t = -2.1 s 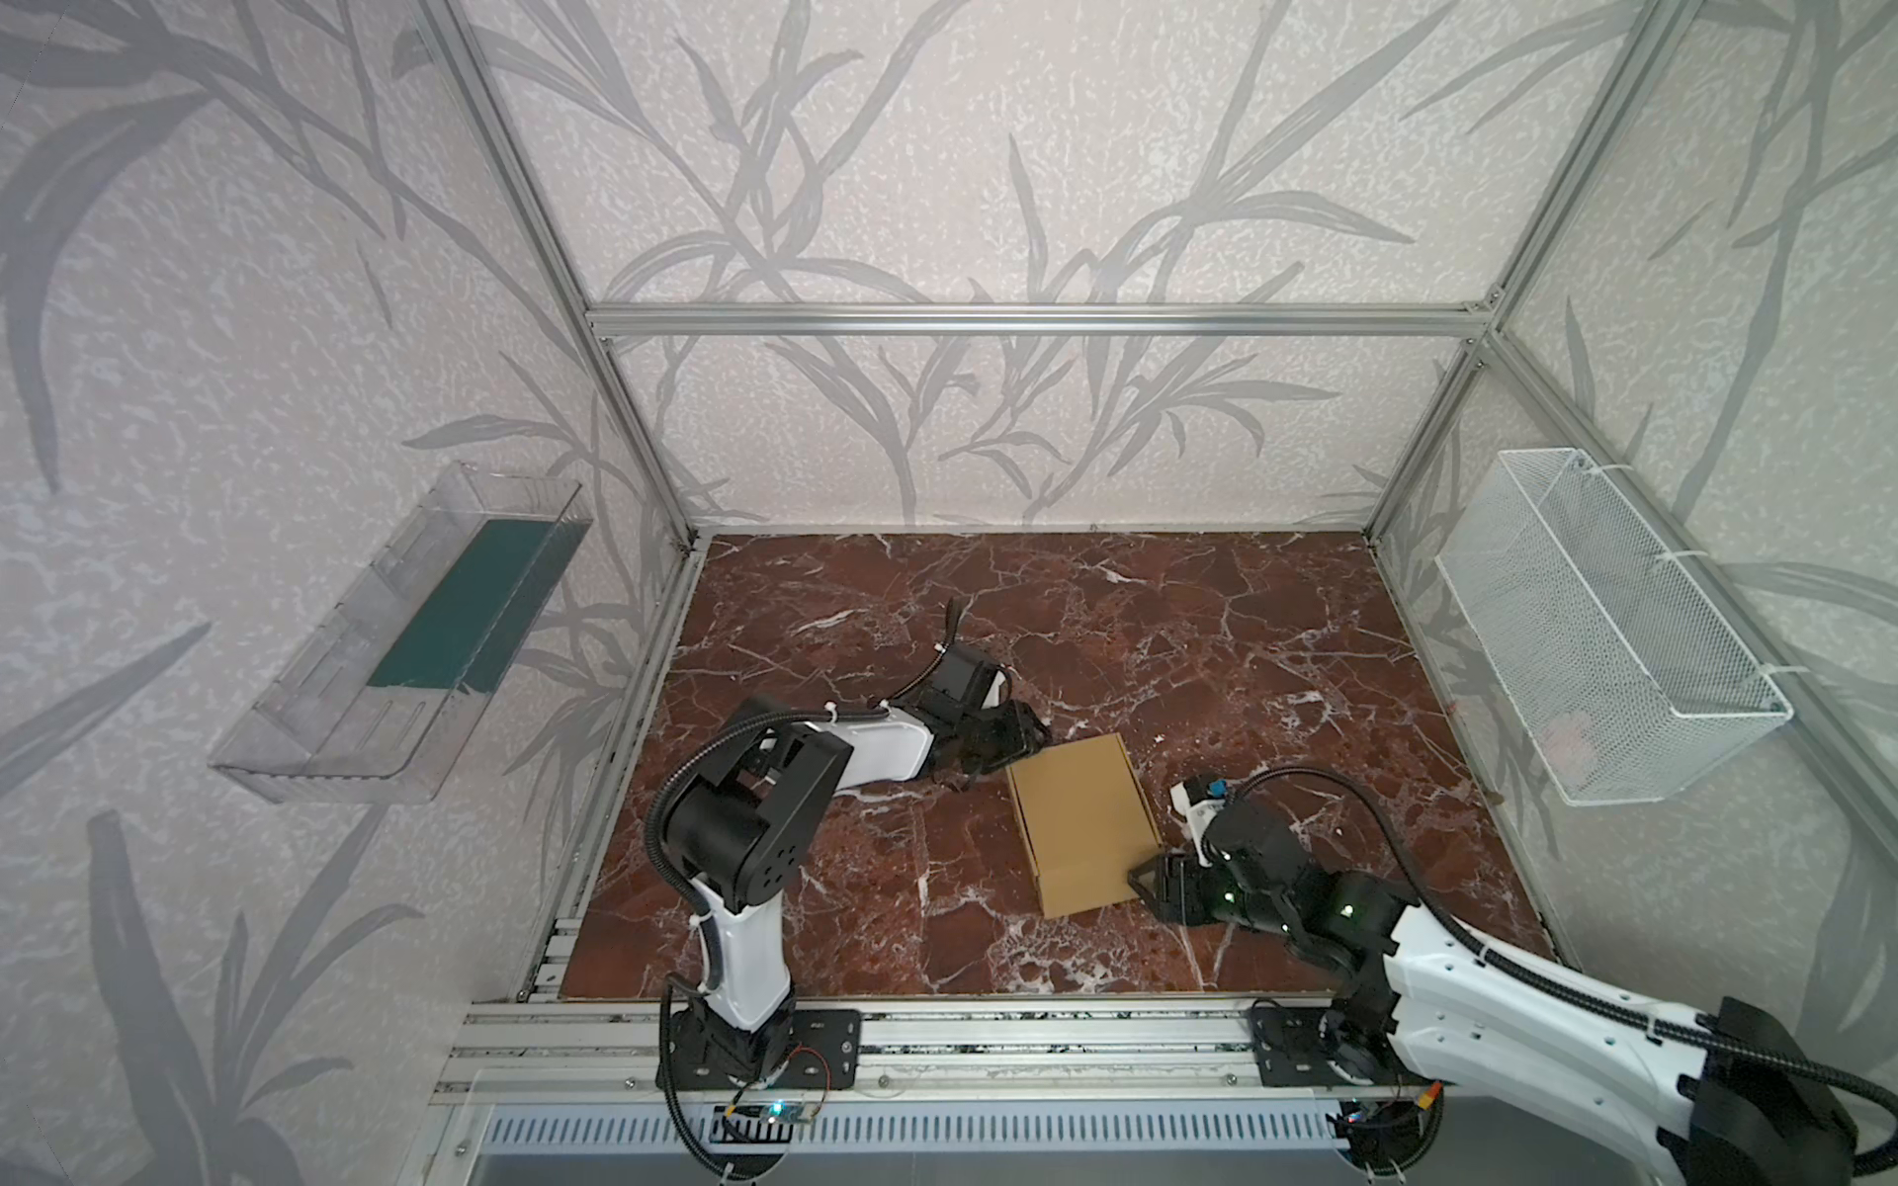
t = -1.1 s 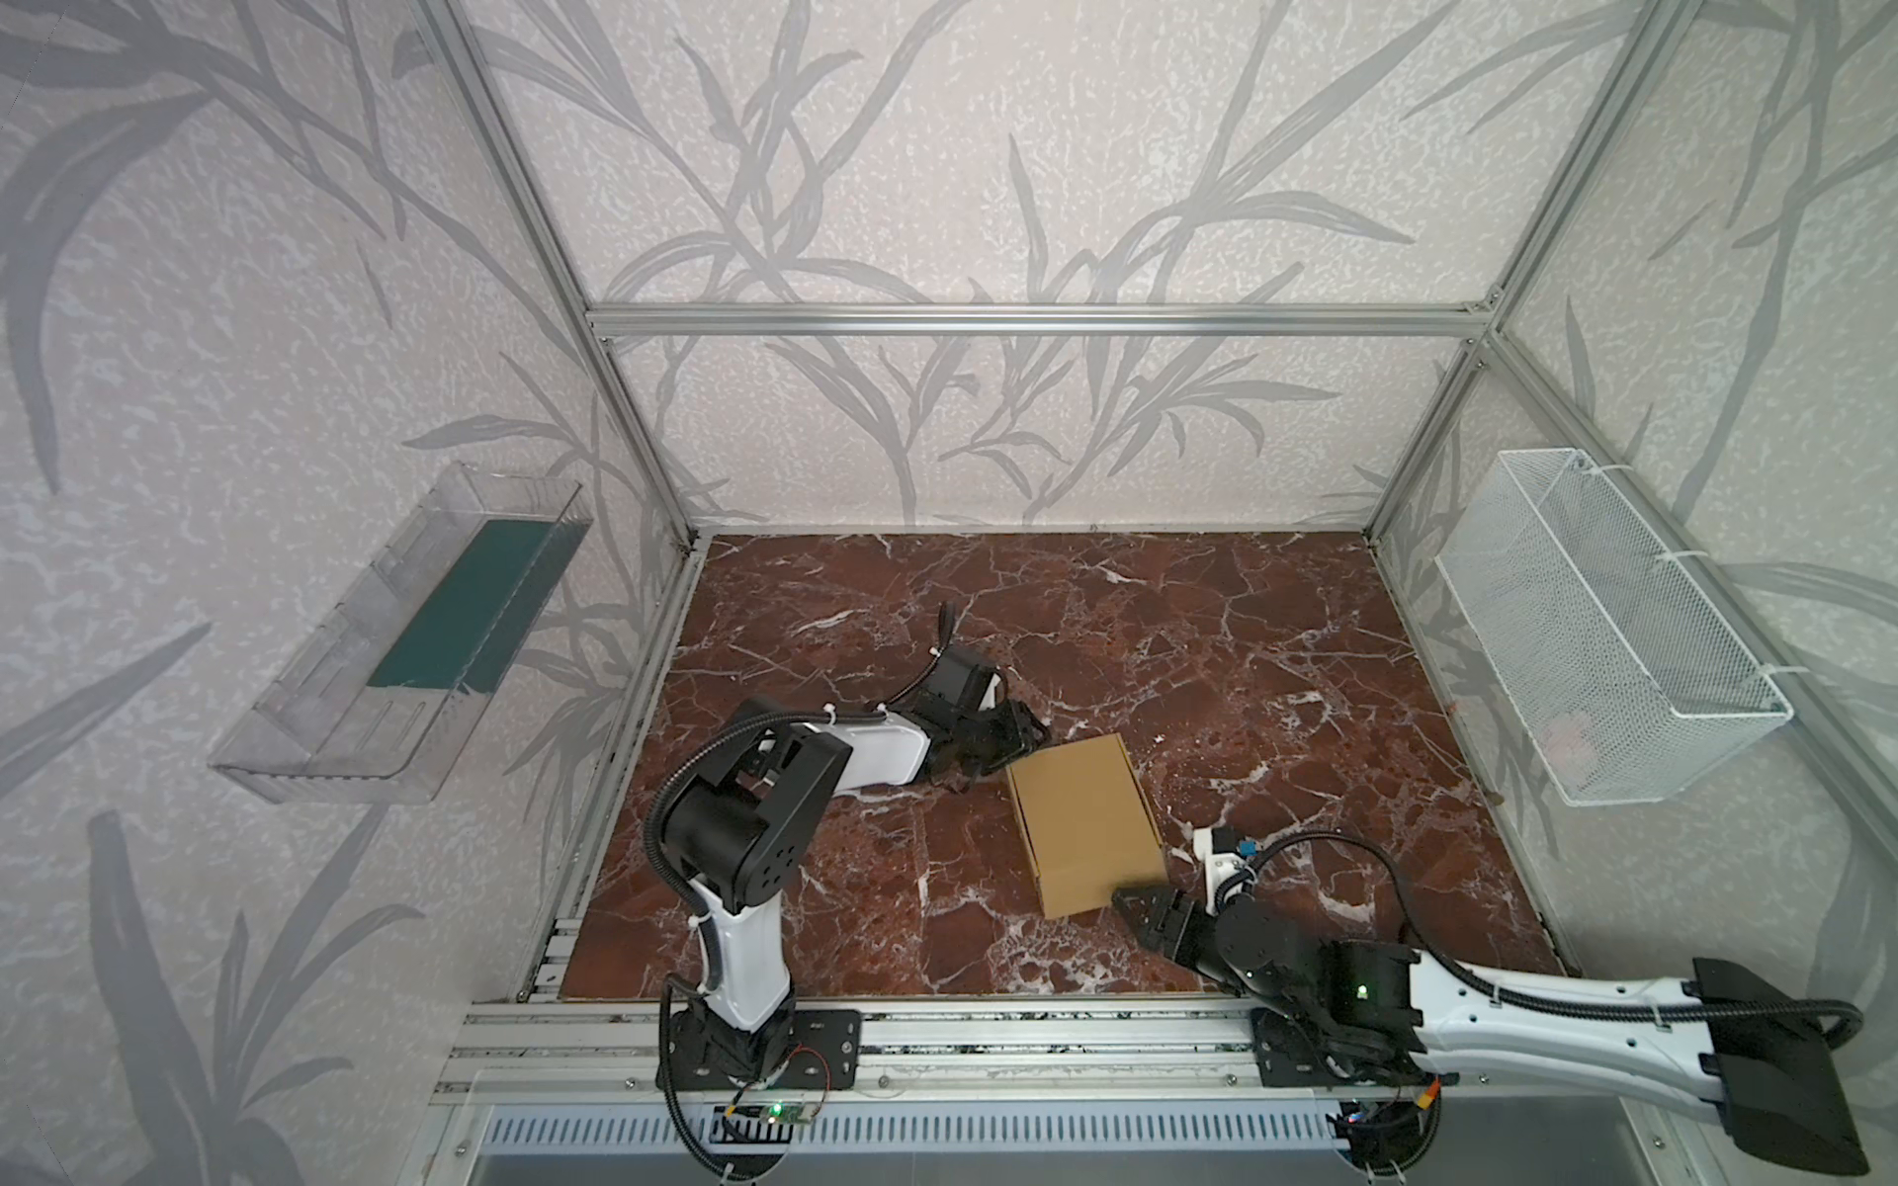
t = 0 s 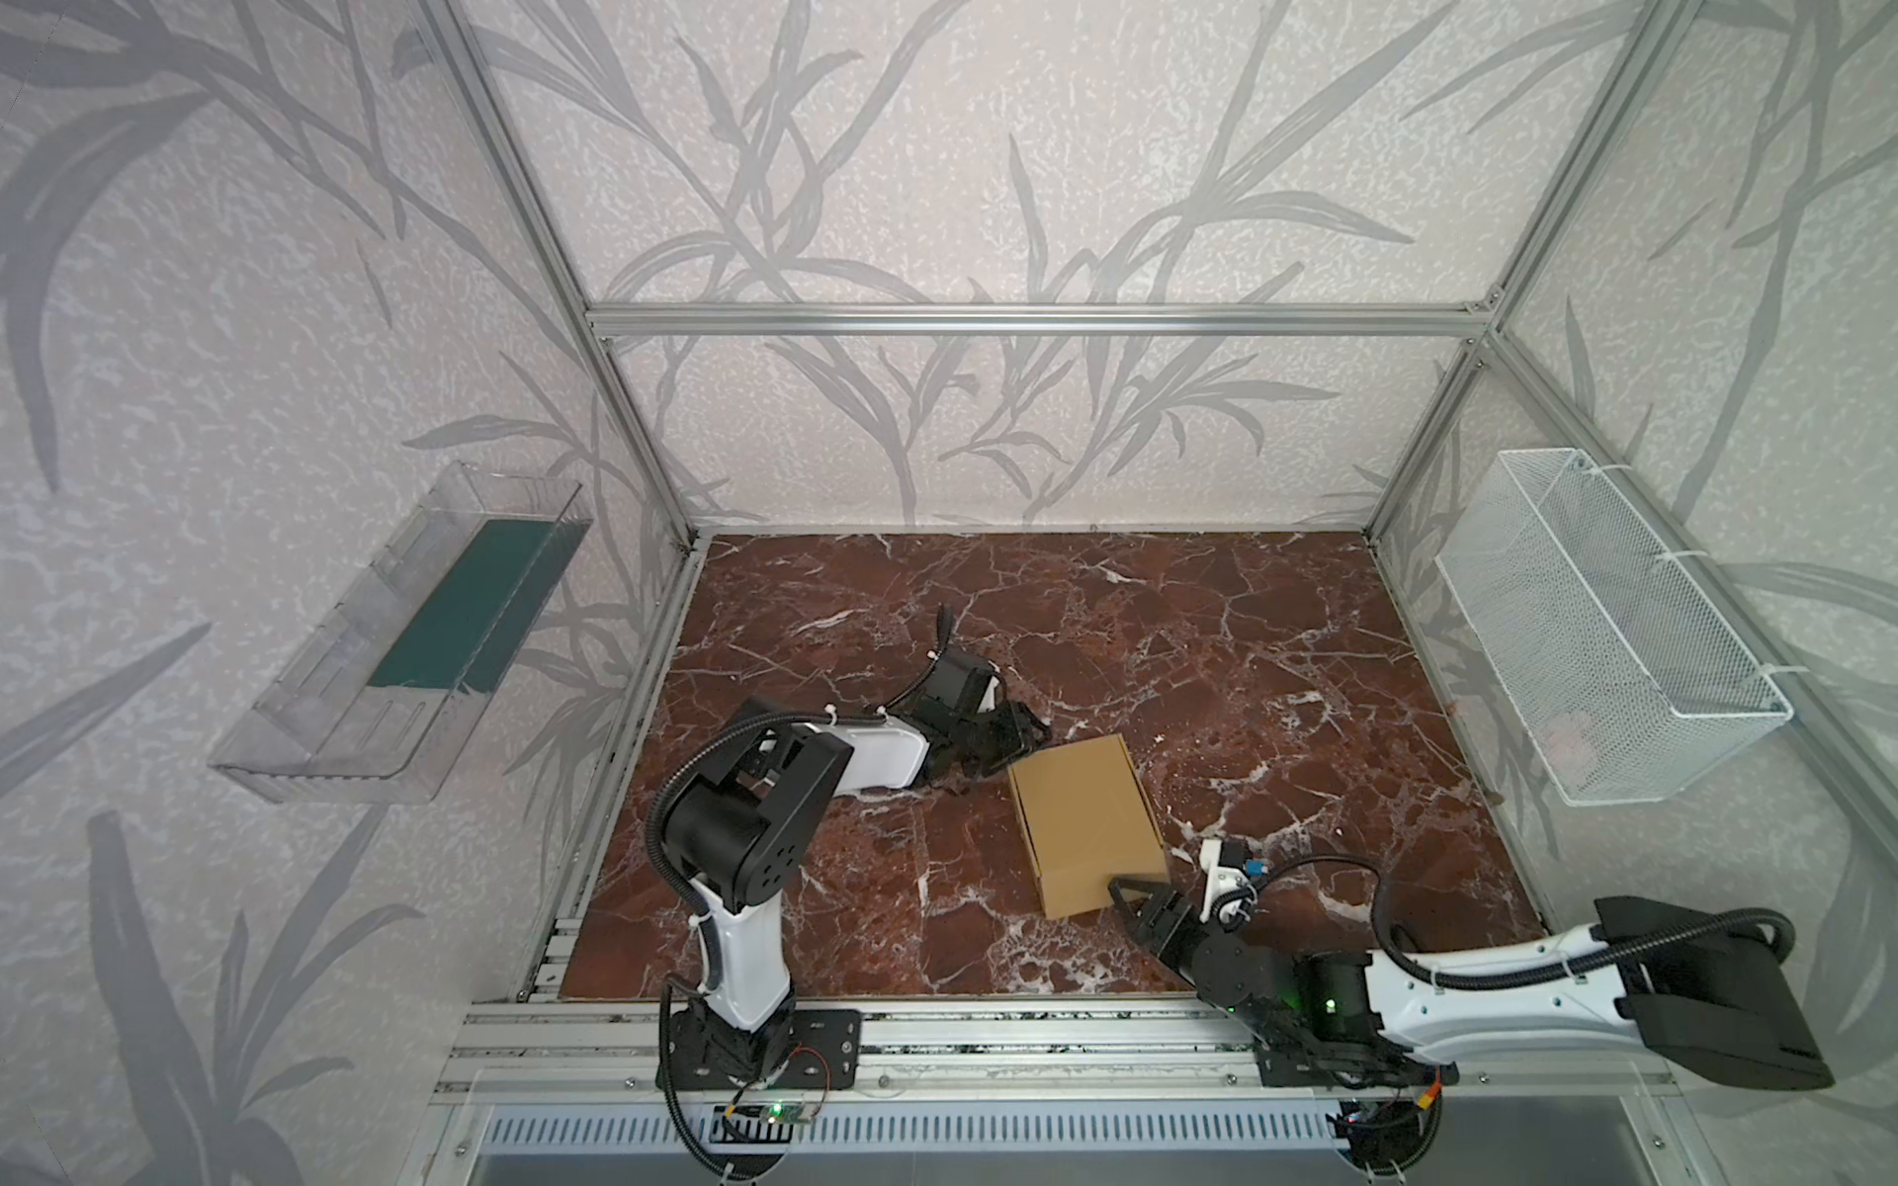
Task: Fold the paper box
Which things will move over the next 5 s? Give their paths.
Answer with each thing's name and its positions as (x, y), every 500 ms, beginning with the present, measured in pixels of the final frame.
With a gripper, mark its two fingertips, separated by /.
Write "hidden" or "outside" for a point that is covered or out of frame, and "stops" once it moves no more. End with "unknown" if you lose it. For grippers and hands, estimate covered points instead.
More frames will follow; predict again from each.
robot's left gripper: (1022, 753)/(1049, 739) (1023, 753)/(1049, 739) (1023, 753)/(1049, 739) (1025, 752)/(1051, 738) (1025, 748)/(1052, 734) (992, 731)/(1023, 720) (983, 787)/(1018, 775) (1015, 849)/(1051, 838) (1030, 865)/(1066, 853) (1040, 875)/(1076, 863) (1046, 883)/(1082, 872)
robot's right gripper: (1113, 883)/(1139, 905) (1102, 878)/(1126, 900) (1104, 864)/(1122, 882) (1120, 868)/(1139, 883) (1136, 883)/(1170, 901) (1179, 870)/(1228, 873) (1156, 862)/(1203, 857) (1138, 864)/(1183, 853) (1143, 858)/(1190, 845) (1135, 863)/(1180, 849) (1131, 870)/(1173, 856)

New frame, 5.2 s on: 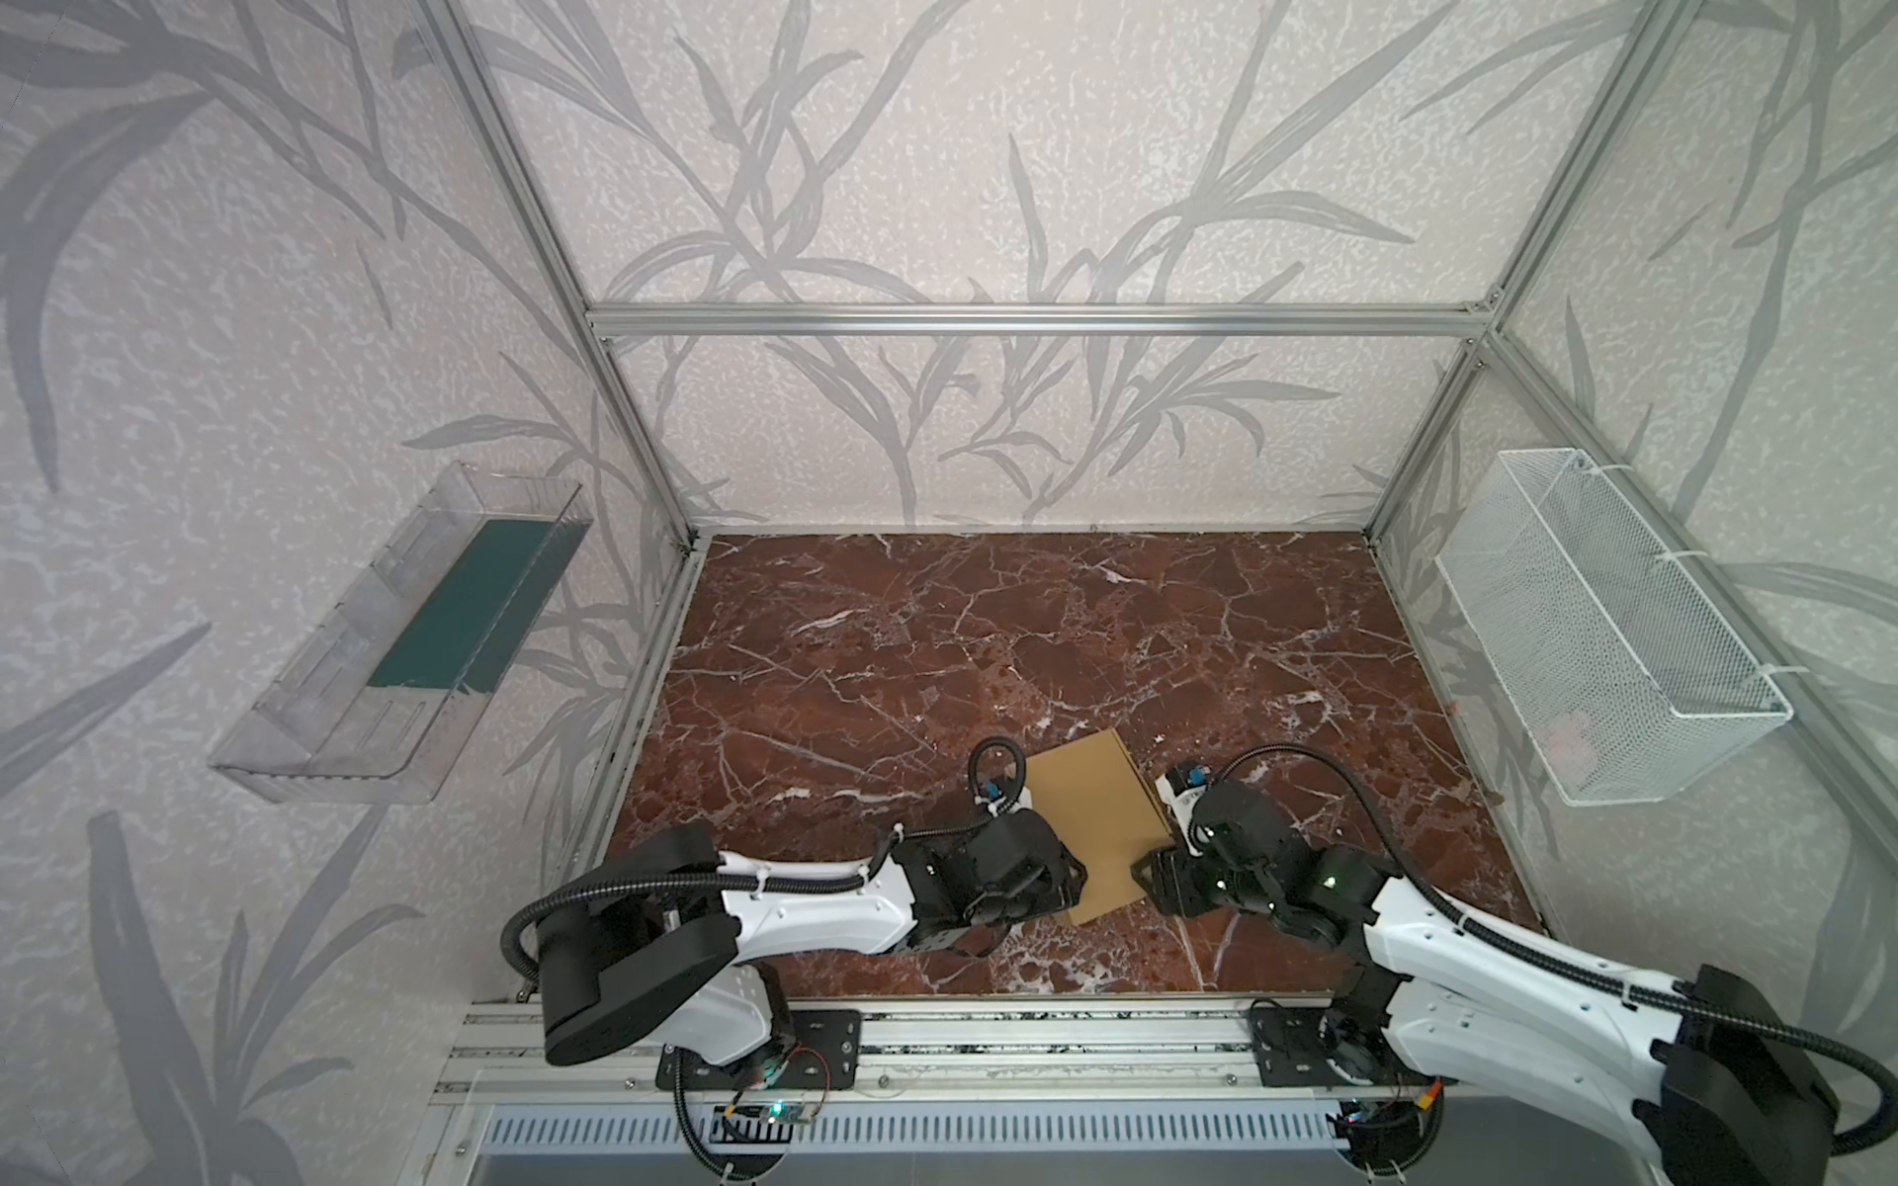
robot's left gripper: (1049, 884)/(1084, 873) (1044, 879)/(1079, 868) (1049, 890)/(1085, 881) (1053, 907)/(1089, 899) (1062, 905)/(1098, 897) (1060, 900)/(1095, 891) (1048, 899)/(1082, 890) (1025, 877)/(1060, 868) (952, 797)/(988, 784) (964, 775)/(1001, 765) (986, 753)/(1019, 743)

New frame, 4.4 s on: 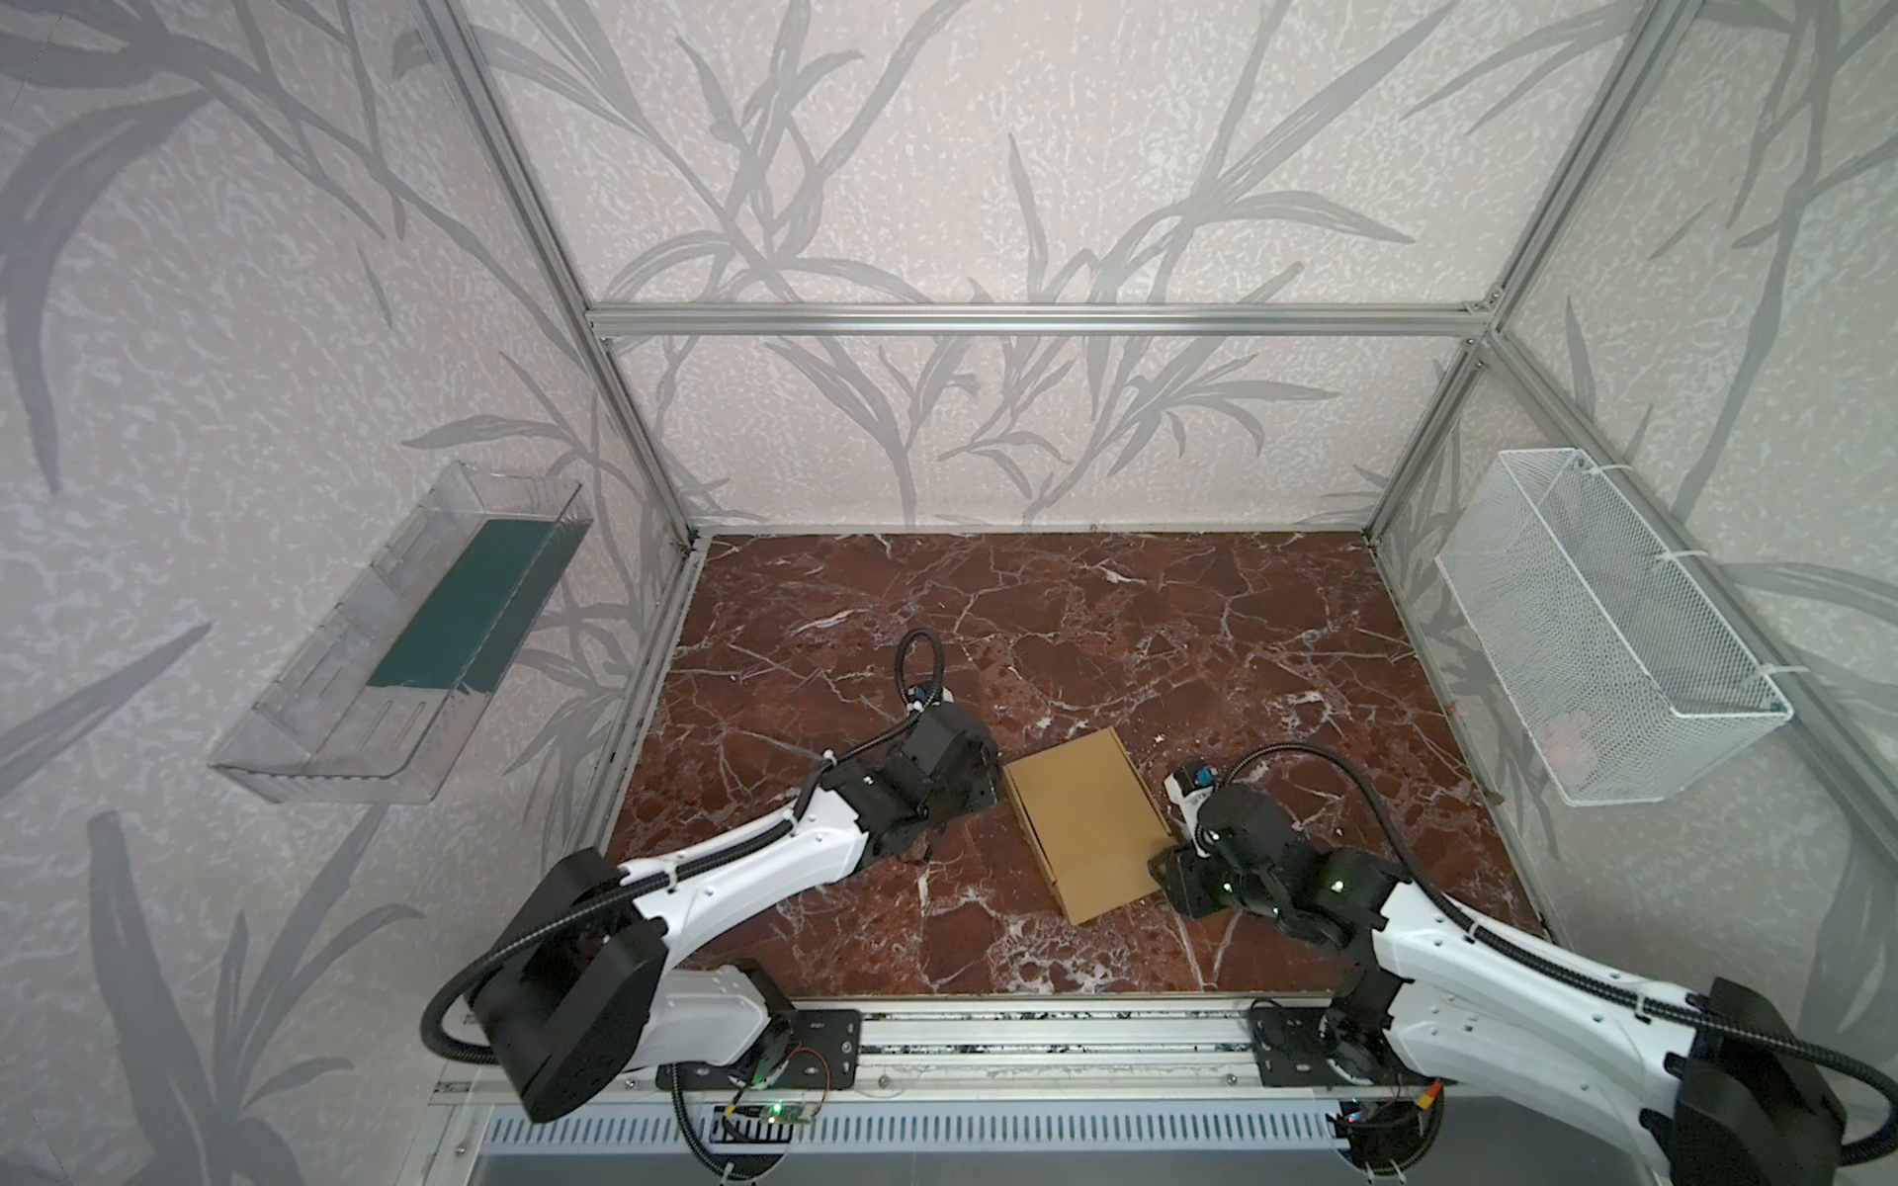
robot's left gripper: (960, 776)/(997, 765) (984, 752)/(1018, 741) (997, 749)/(1028, 737) (1005, 749)/(1034, 737) (1010, 752)/(1039, 740) stops

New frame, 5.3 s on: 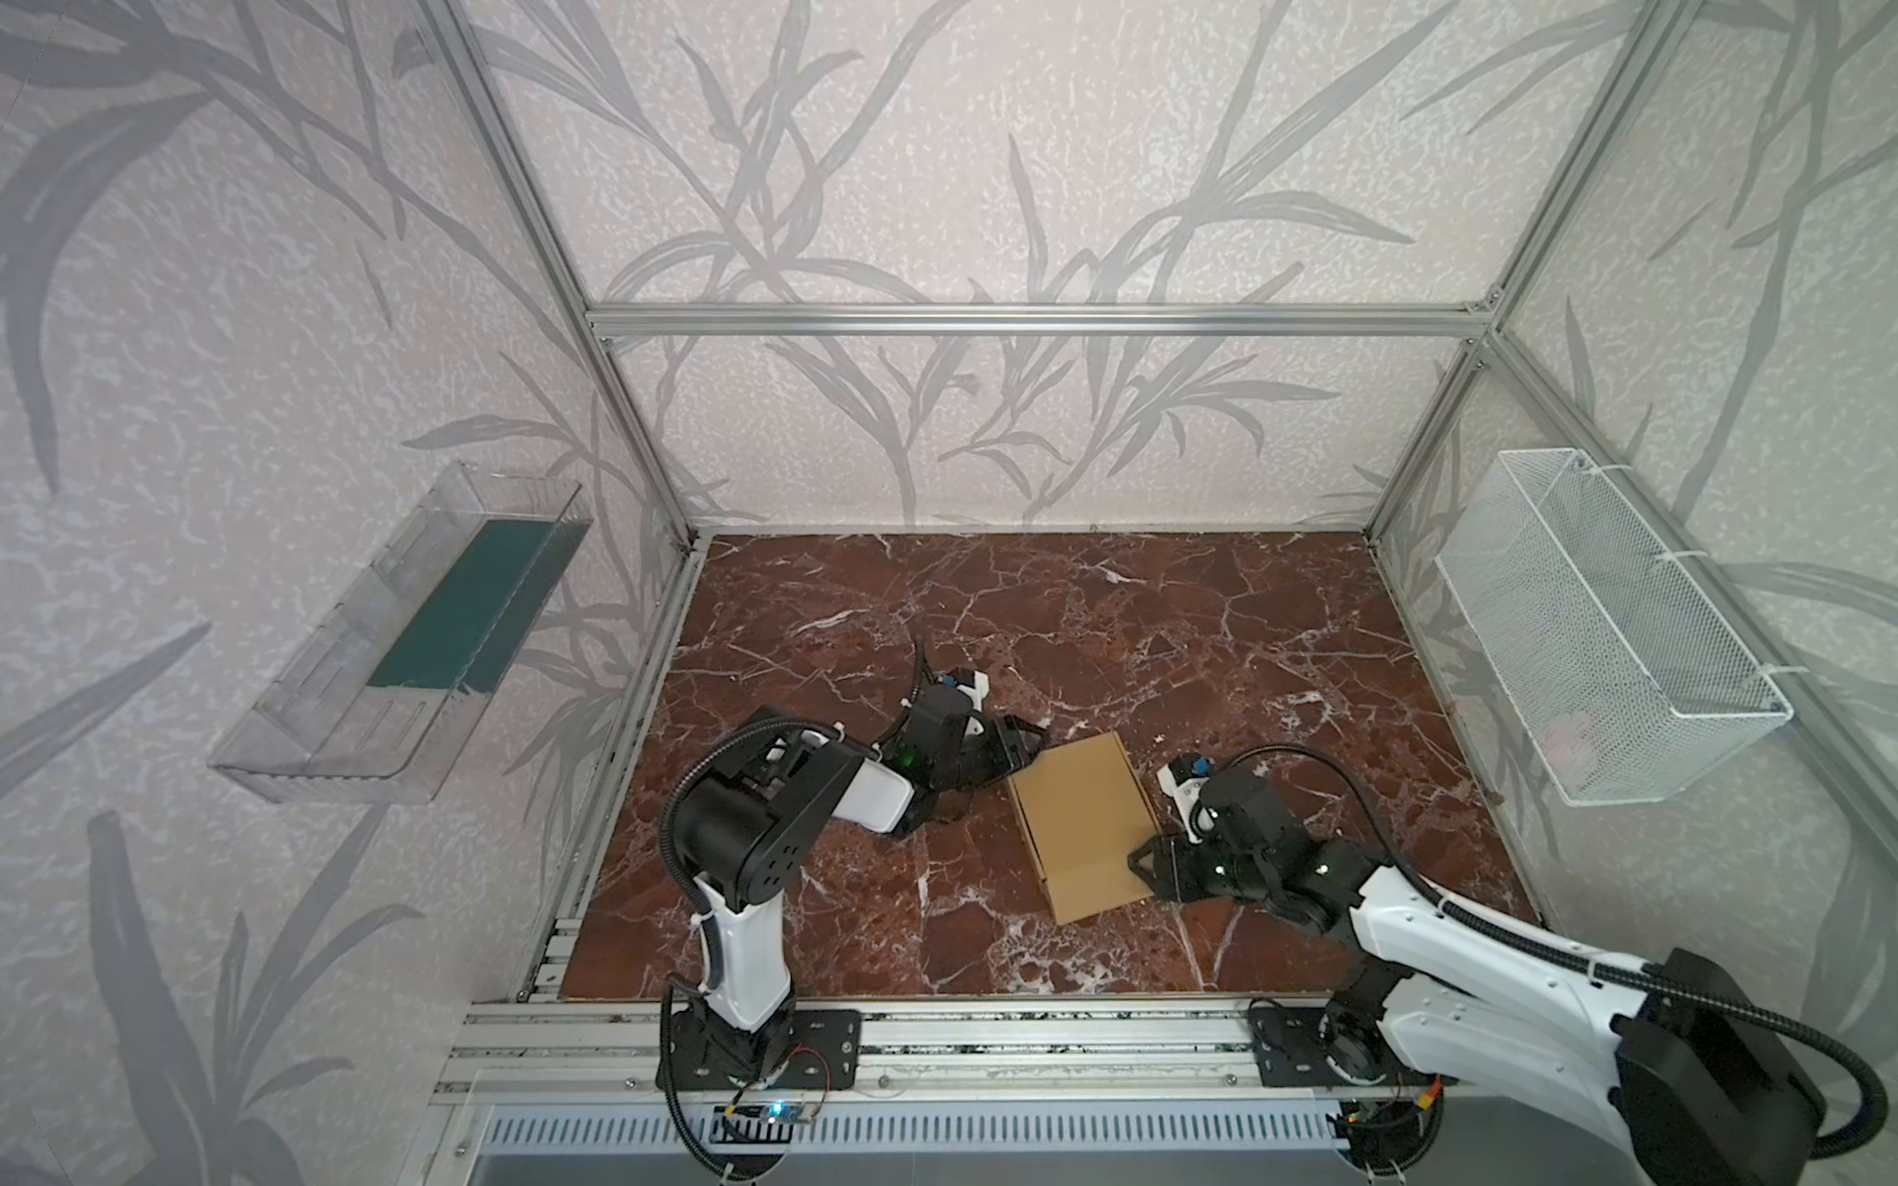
robot's right gripper: (1130, 861)/(1160, 856) (1133, 860)/(1159, 855) (1134, 859)/(1165, 852) (1137, 855)/(1170, 847) (1145, 858)/(1182, 851) (1165, 860)/(1208, 855) (1184, 880)/(1223, 881) (1180, 883)/(1219, 886) (1171, 875)/(1210, 878) (1161, 860)/(1200, 863) (1154, 853)/(1192, 855)

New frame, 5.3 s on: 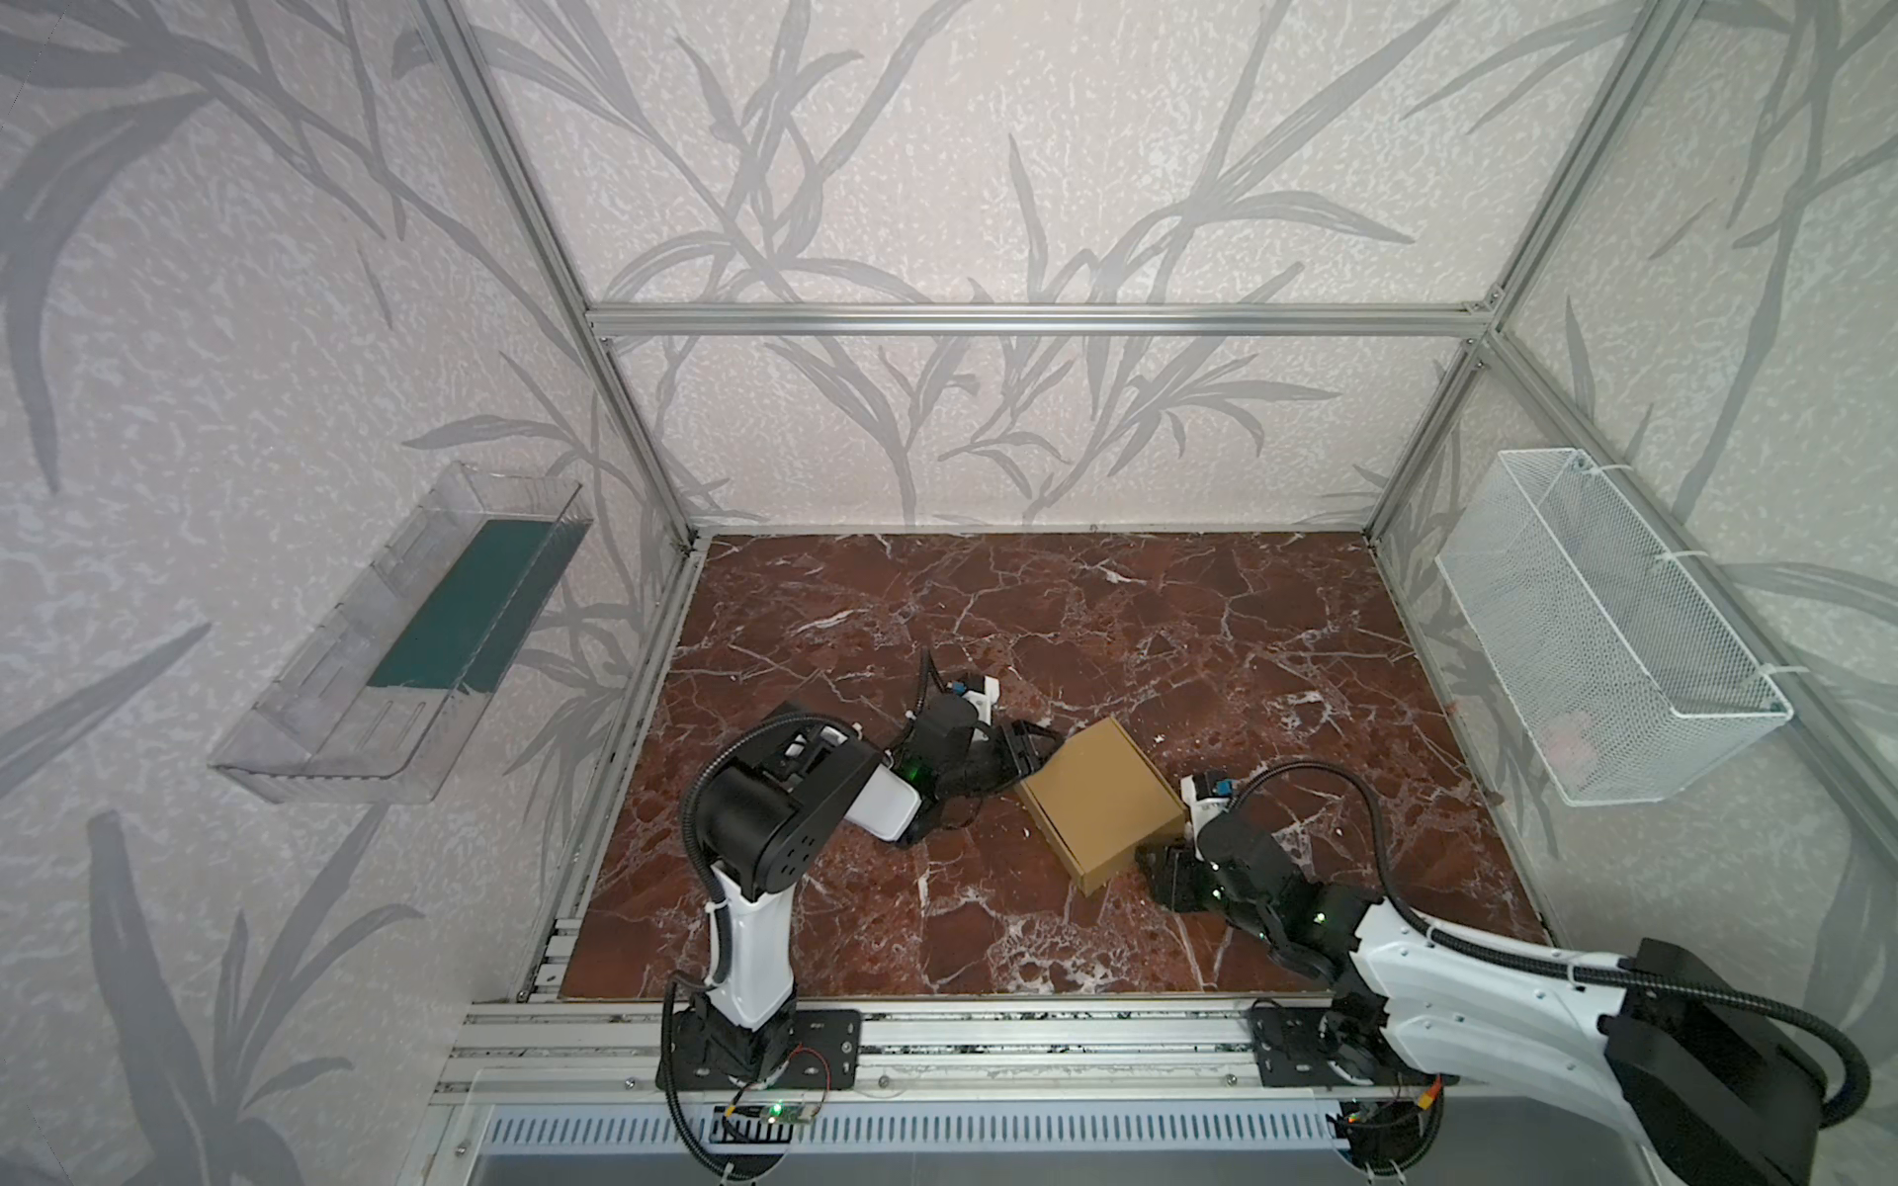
robot's left gripper: (1037, 760)/(1062, 746) (1039, 763)/(1063, 749) (1037, 762)/(1062, 748) (1032, 770)/(1056, 756) (1015, 769)/(1045, 753) (1017, 765)/(1049, 749) (1027, 758)/(1058, 744) (972, 751)/(1028, 732) (800, 671)/(882, 659) (682, 731)/(758, 699) (735, 712)/(806, 696)
robot's right gripper: (1134, 854)/(1173, 853) (1122, 876)/(1161, 874) (1088, 890)/(1126, 884) (1108, 880)/(1148, 873) (1177, 864)/(1223, 861) (1187, 865)/(1234, 872) (1156, 838)/(1203, 841) (1182, 804)/(1255, 806) (1259, 716)/(1344, 728) (1241, 710)/(1318, 711) (1234, 686)/(1308, 684)

